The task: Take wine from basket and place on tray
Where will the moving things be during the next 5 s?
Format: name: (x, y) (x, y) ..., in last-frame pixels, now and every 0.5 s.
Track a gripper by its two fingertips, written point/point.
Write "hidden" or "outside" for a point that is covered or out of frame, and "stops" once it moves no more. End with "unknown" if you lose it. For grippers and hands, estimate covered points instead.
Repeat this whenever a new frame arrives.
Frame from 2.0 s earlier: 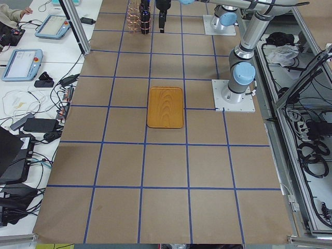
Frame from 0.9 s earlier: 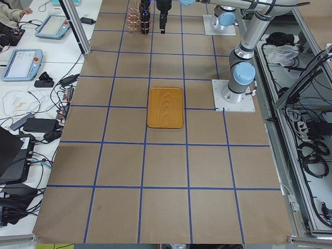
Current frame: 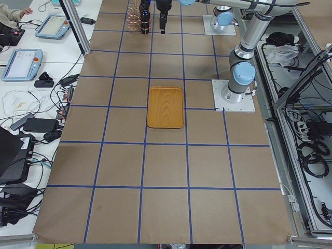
dark wine bottle: (145, 13) (145, 13) (145, 13) (145, 12) (144, 5) (146, 2) (154, 6) (162, 12) (171, 18) (166, 31) (163, 41)
robot's right gripper: outside outside outside outside outside outside outside outside (172, 3)/(172, 1) (166, 18)/(167, 15) (164, 27)/(165, 24)

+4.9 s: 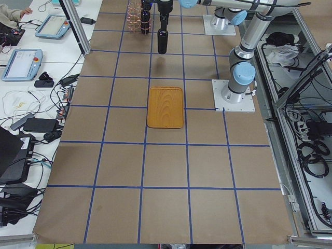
dark wine bottle: (162, 40) (165, 42) (171, 44) (175, 46) stops
robot's left gripper: (164, 36)/(166, 25) (163, 38)/(165, 28) (162, 43)/(163, 33) (163, 44)/(164, 33) (163, 43)/(164, 33) (163, 43)/(164, 33) (163, 43)/(164, 32) (167, 32)/(168, 23) (171, 30)/(174, 21) (173, 37)/(177, 28) (176, 38)/(179, 31)
robot's right gripper: (164, 26)/(165, 23) (166, 29)/(167, 26) (173, 31)/(174, 27) (178, 34)/(178, 31) (178, 36)/(178, 33) (176, 31)/(177, 25) (172, 14)/(172, 6) outside outside stops

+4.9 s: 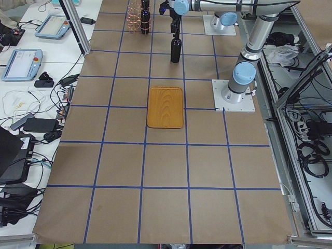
dark wine bottle: (176, 48) (176, 47) (176, 46) (174, 45) (164, 52) (162, 66) (164, 82) (165, 93) (165, 96) (165, 98) (166, 99)
robot's left gripper: (175, 37)/(178, 30) (177, 38)/(179, 33) (177, 35)/(179, 32) (175, 33)/(177, 30) (165, 36)/(166, 33) (159, 59)/(161, 54) (163, 77)/(165, 72) (164, 83)/(165, 79) (164, 86)/(166, 82) (164, 87)/(166, 83) (163, 87)/(166, 78)

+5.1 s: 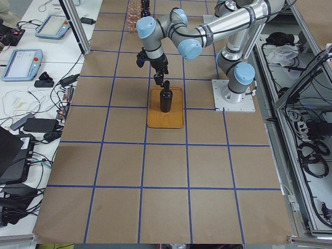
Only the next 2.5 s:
robot's left gripper: (163, 86)/(167, 76) (166, 76)/(169, 63) (164, 52)/(165, 42) (167, 34)/(168, 24) (173, 32)/(175, 22) (174, 33)/(175, 24)

